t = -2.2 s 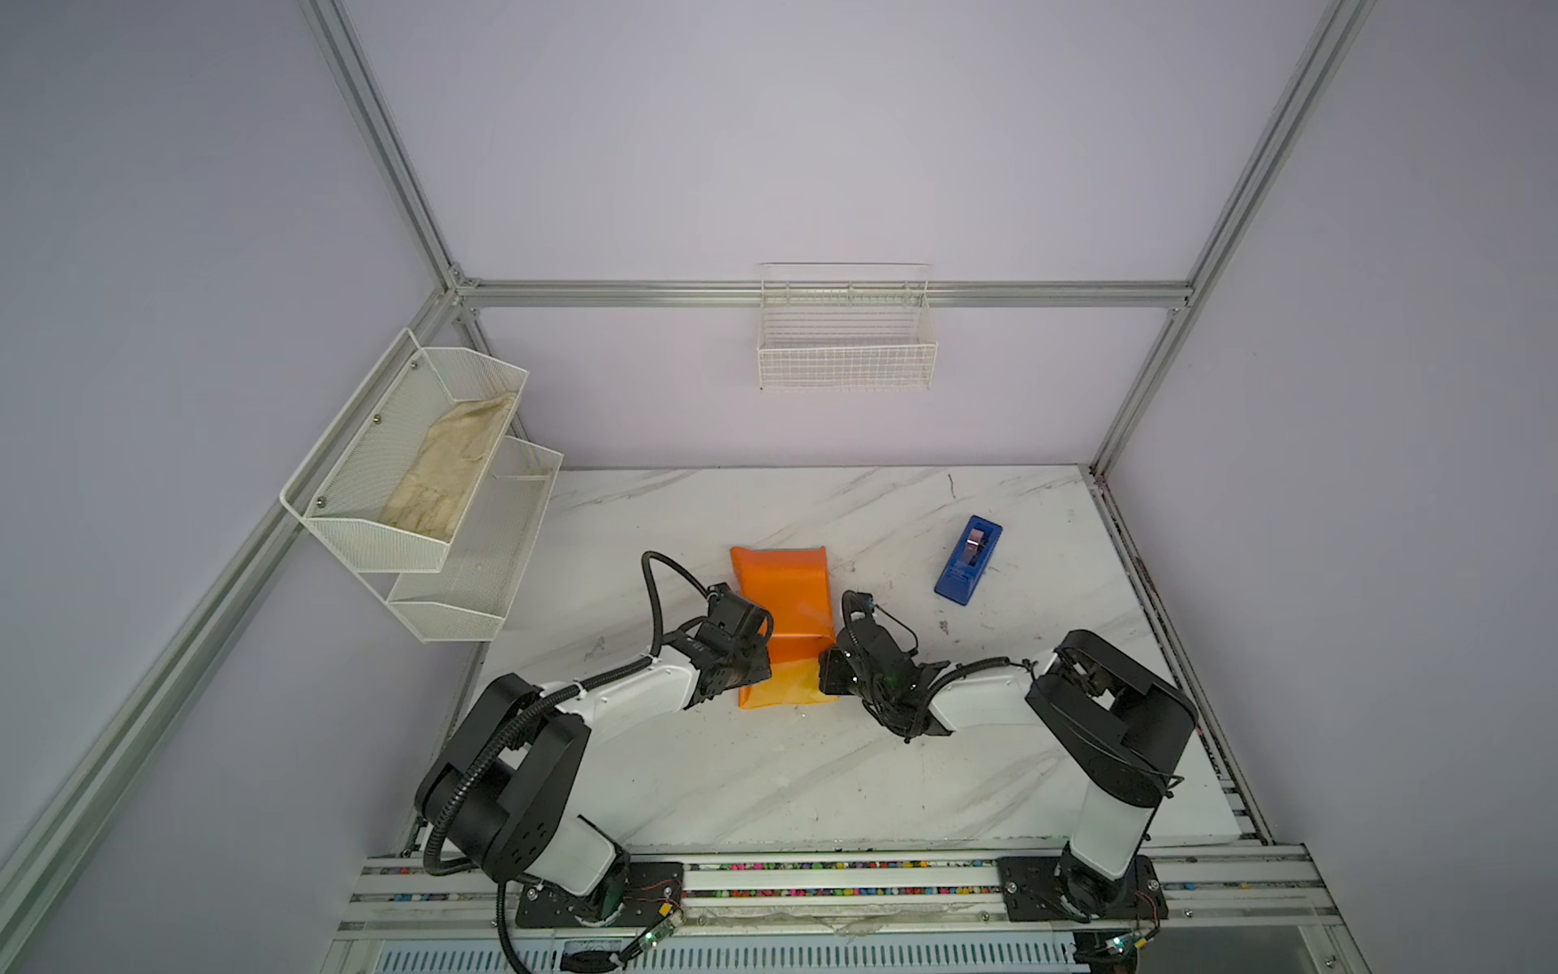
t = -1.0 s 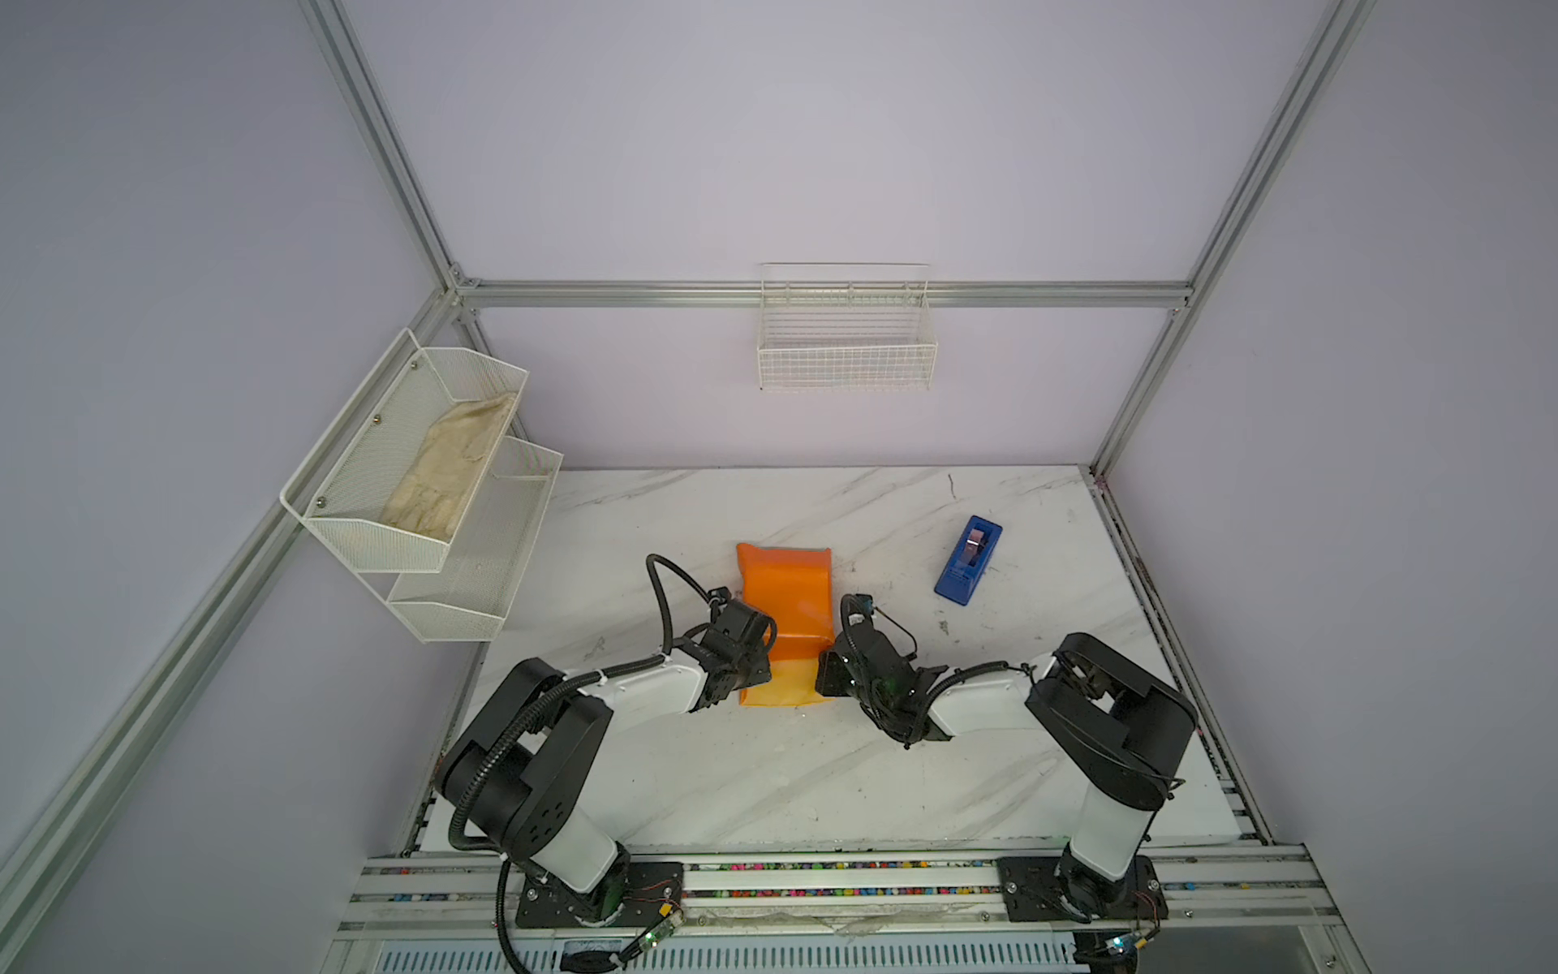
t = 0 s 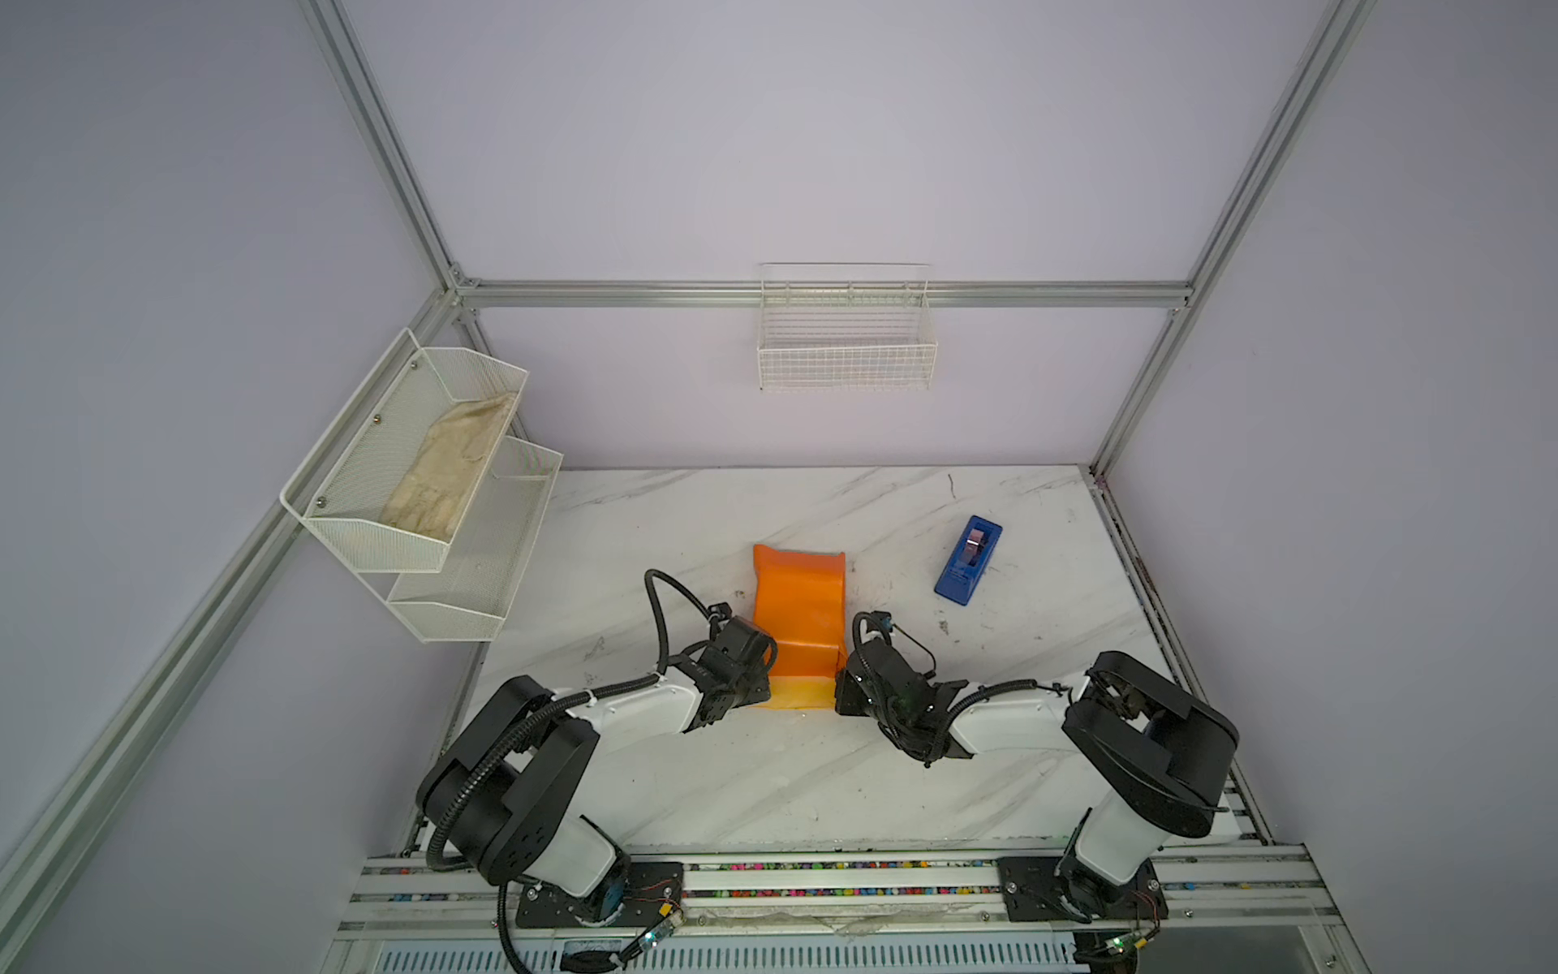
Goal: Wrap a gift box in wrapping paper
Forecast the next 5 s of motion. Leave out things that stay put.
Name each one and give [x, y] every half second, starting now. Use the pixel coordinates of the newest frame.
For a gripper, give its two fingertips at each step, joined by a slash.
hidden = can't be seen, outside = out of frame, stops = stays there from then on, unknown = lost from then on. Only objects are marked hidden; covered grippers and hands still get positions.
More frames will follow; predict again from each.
robot's left gripper: [741, 679]/[749, 677] [748, 679]/[751, 678] [726, 687]/[751, 683] [722, 659]/[757, 654] [721, 660]/[753, 655] [729, 653]/[756, 648] [740, 651]/[752, 649] [749, 649]/[754, 648] [728, 649]/[758, 642] [724, 655]/[748, 651] [720, 667]/[738, 663]

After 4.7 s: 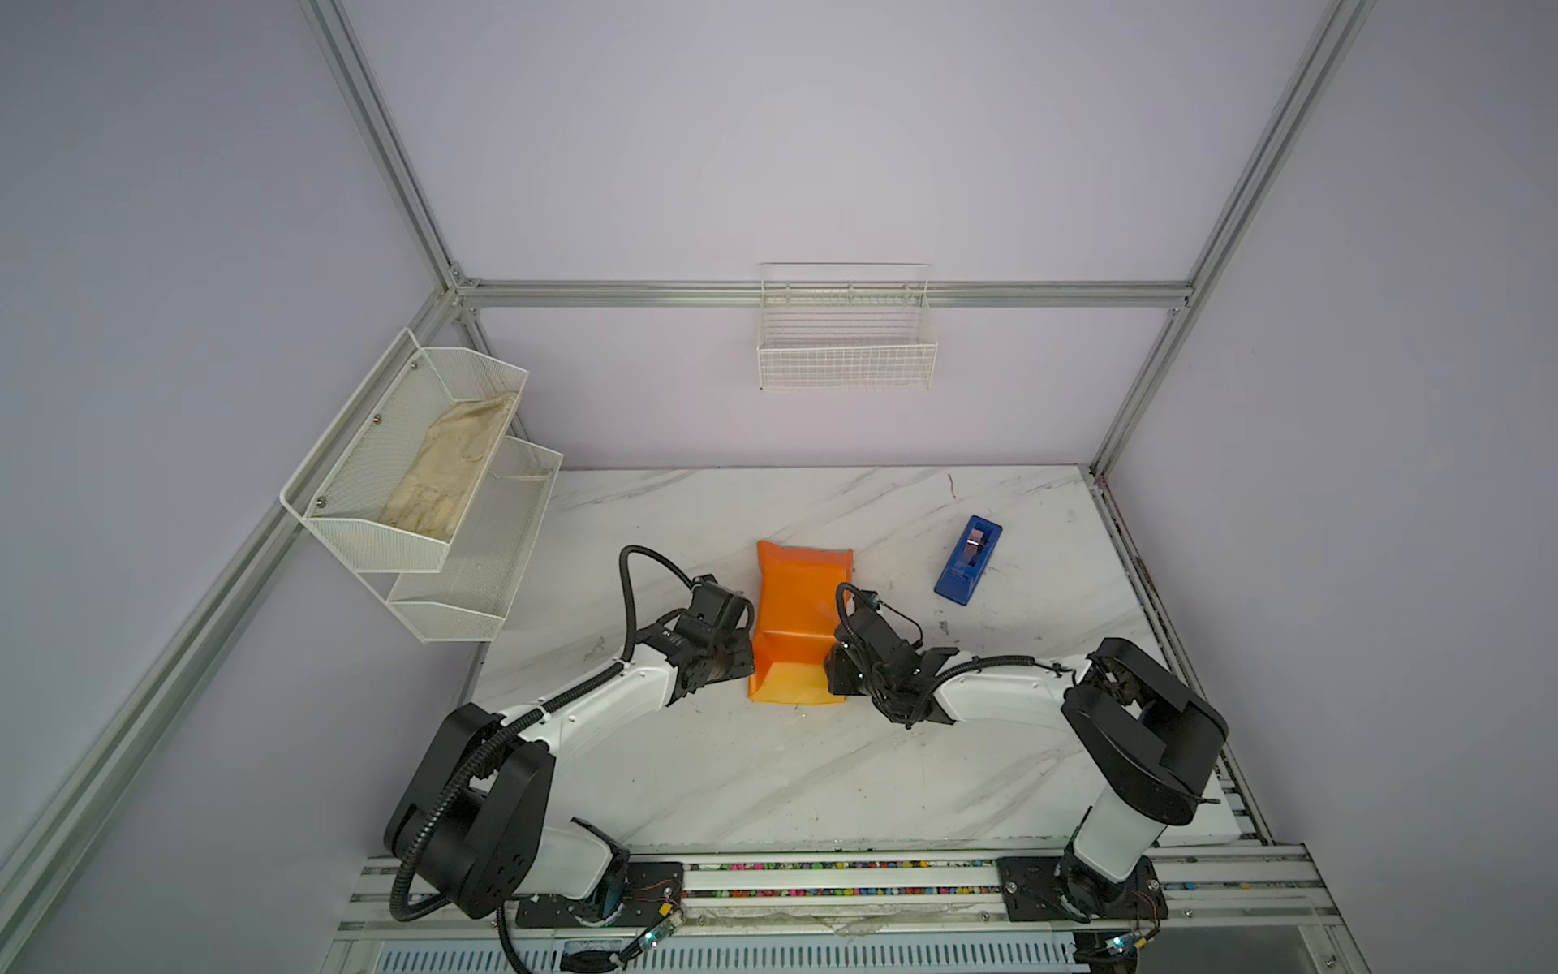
robot's left gripper: [722, 656]/[742, 652] [726, 666]/[743, 662] [738, 644]/[751, 641] [750, 649]/[762, 647] [736, 651]/[759, 649] [783, 590]/[794, 590] [794, 608]/[802, 608] [781, 592]/[791, 591] [771, 647]/[774, 646] [787, 646]/[788, 646] [793, 645]/[793, 645]
robot's right gripper: [827, 662]/[849, 663] [818, 649]/[855, 652] [820, 647]/[855, 650] [819, 646]/[852, 649] [839, 635]/[865, 638] [851, 633]/[881, 633] [861, 622]/[885, 622] [811, 648]/[813, 648] [799, 652]/[800, 652] [796, 651]/[797, 652] [805, 643]/[806, 643]

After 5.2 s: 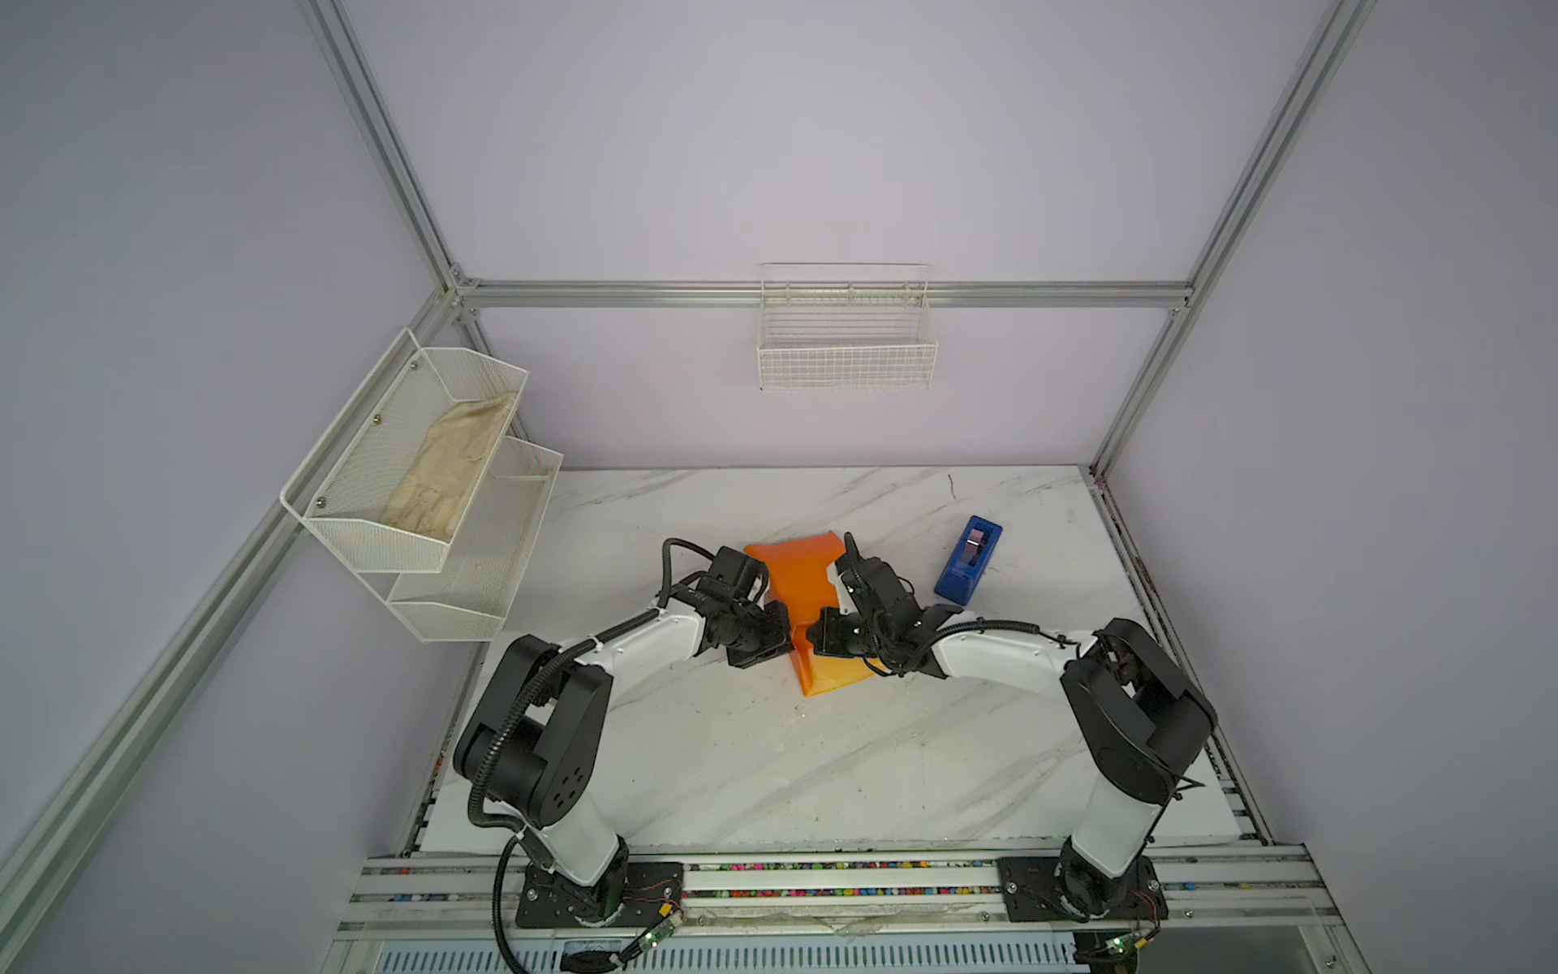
robot's left gripper: [793, 645]/[794, 645] [796, 646]/[796, 646] [800, 648]/[801, 648] [806, 641]/[806, 641] [804, 648]/[804, 647] [781, 643]/[791, 641] [797, 569]/[831, 589] [811, 583]/[840, 617] [811, 579]/[837, 614] stops
robot's right gripper: [807, 635]/[808, 635] [811, 612]/[811, 612] [812, 614]/[813, 614] [810, 615]/[811, 615] [824, 608]/[825, 608] [853, 627]/[854, 627] [887, 606]/[888, 606] [894, 612]/[895, 612] [884, 619]/[884, 620] [814, 689]/[822, 688] [801, 677]/[817, 676]

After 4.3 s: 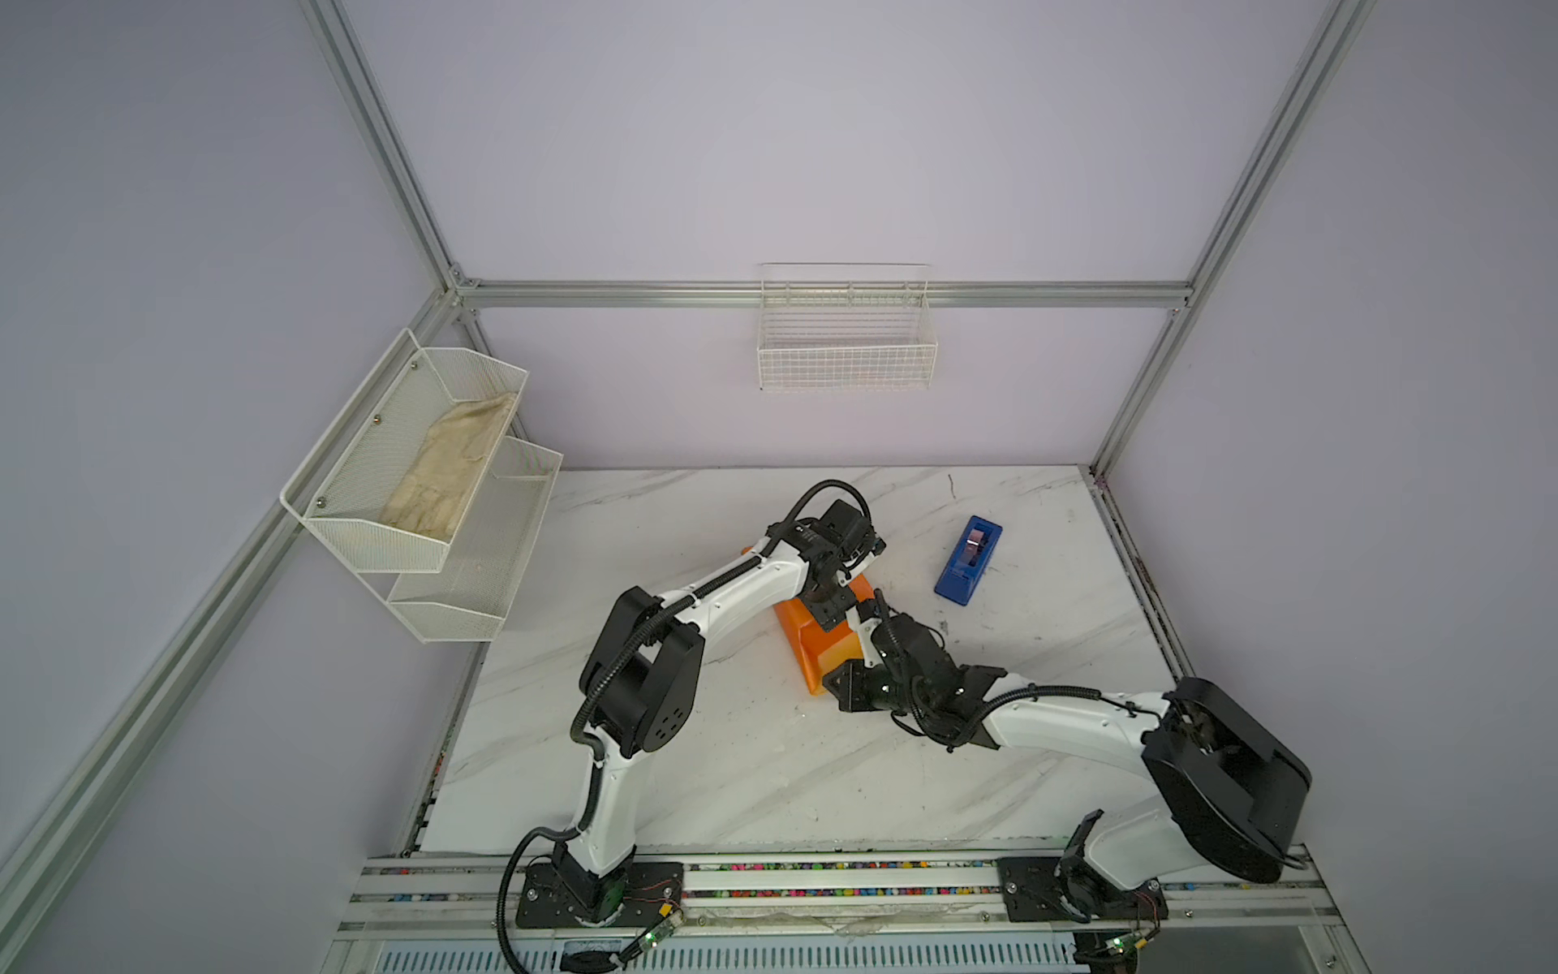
robot's left gripper: [811, 578]/[837, 612] [810, 576]/[836, 611] [805, 574]/[831, 608] [806, 575]/[832, 609] [805, 575]/[831, 609] [805, 574]/[830, 608] [804, 574]/[829, 608] [804, 574]/[829, 608] [799, 572]/[826, 608] [773, 568]/[801, 610] [778, 569]/[795, 625]
robot's right gripper: [826, 678]/[830, 678] [805, 681]/[821, 679] [804, 675]/[814, 674] [811, 687]/[824, 681] [793, 678]/[807, 672] [802, 673]/[804, 672] [819, 654]/[820, 654] [826, 637]/[827, 637] [821, 628]/[821, 627] stops

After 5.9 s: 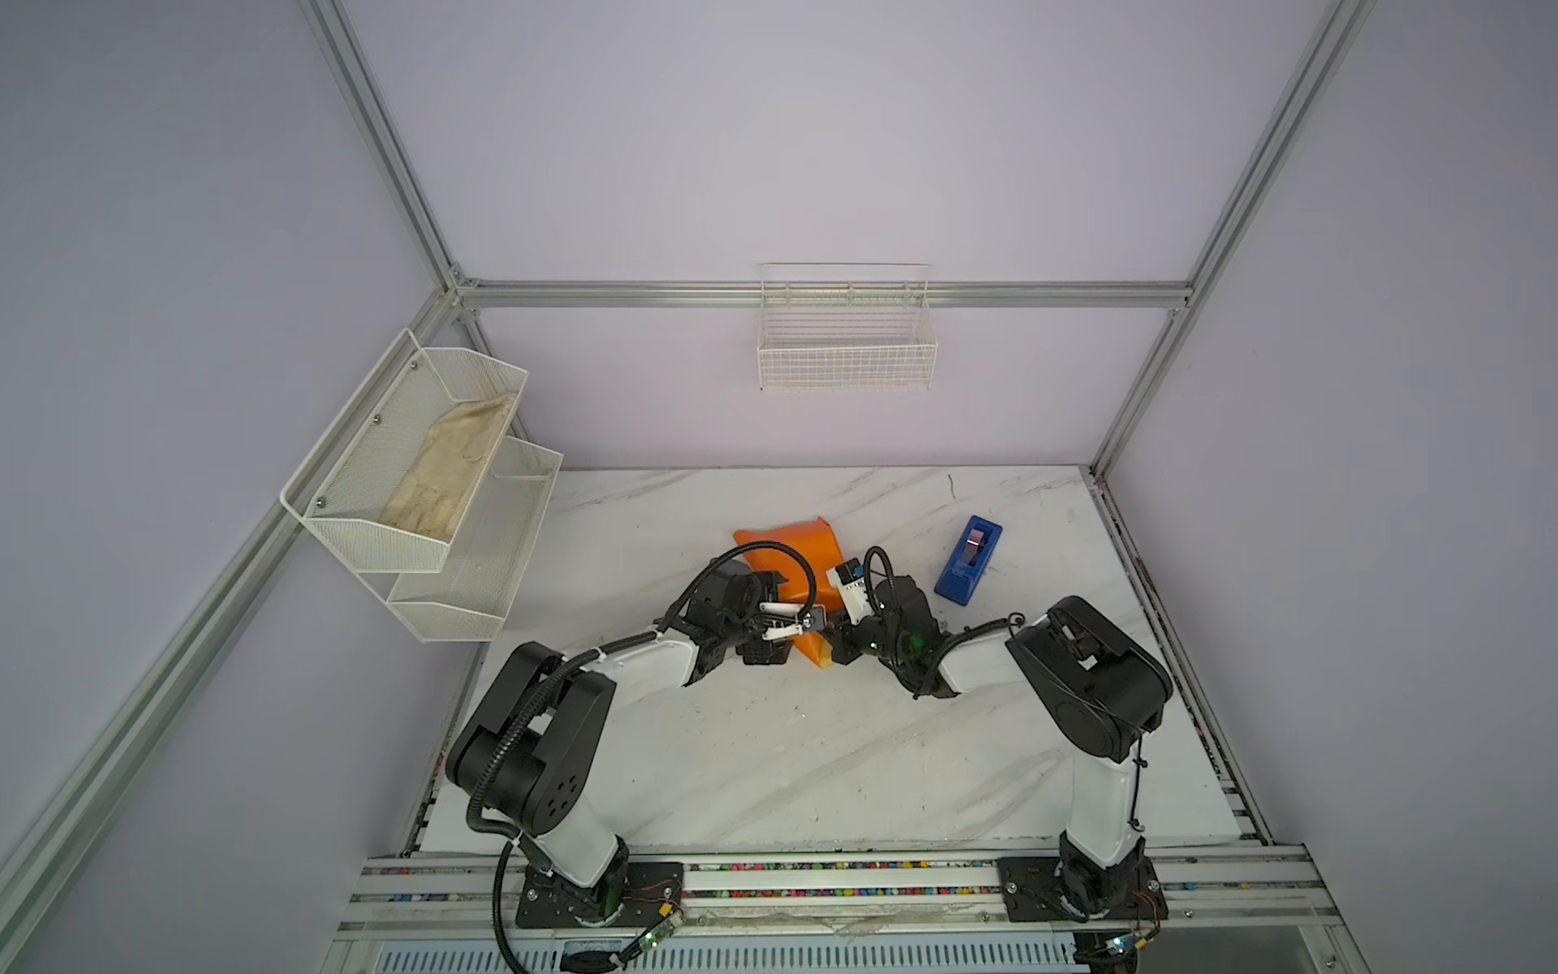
robot's right gripper: [813, 622]/[814, 622] [813, 623]/[814, 623] [813, 626]/[817, 623] [826, 601]/[830, 600] [809, 641]/[810, 641] [807, 620]/[808, 620] [818, 616]/[818, 616] [818, 613]/[819, 613] [868, 570]/[874, 570] [858, 602]/[872, 602] [850, 595]/[874, 593]

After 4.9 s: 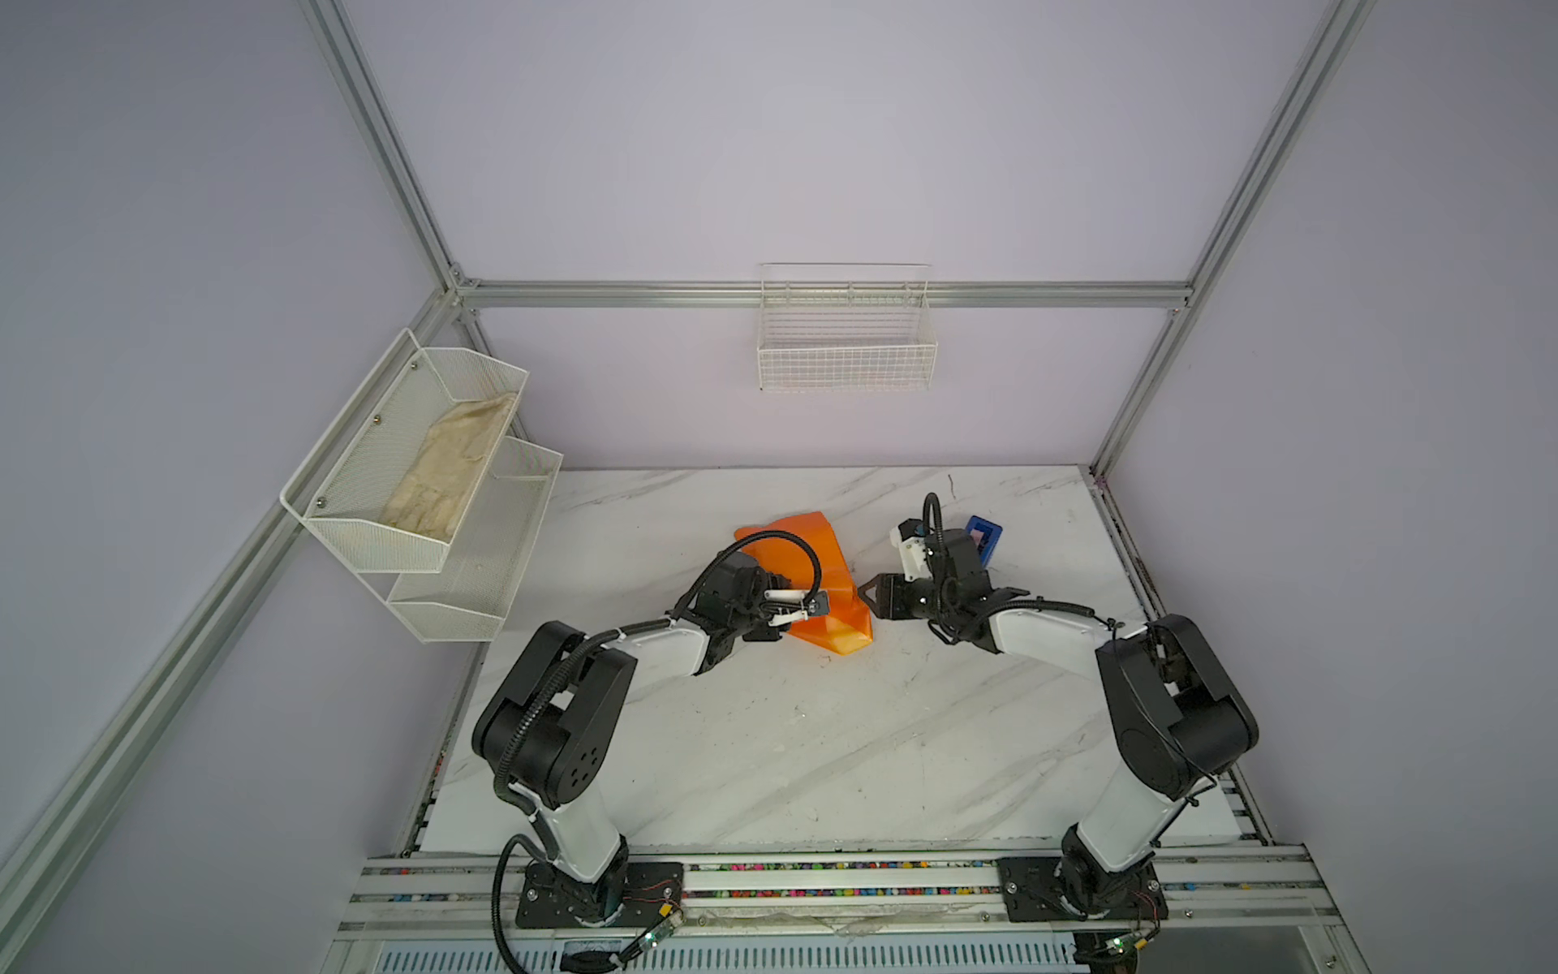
robot's right gripper: [858, 593]/[880, 592] [842, 596]/[866, 595] [846, 592]/[852, 592] [846, 593]/[846, 593] [840, 598]/[851, 599] [851, 609]/[852, 610] [836, 615]/[852, 617] [836, 631]/[848, 632] [844, 627]/[858, 630] [847, 613]/[849, 613] [828, 613]/[829, 613]

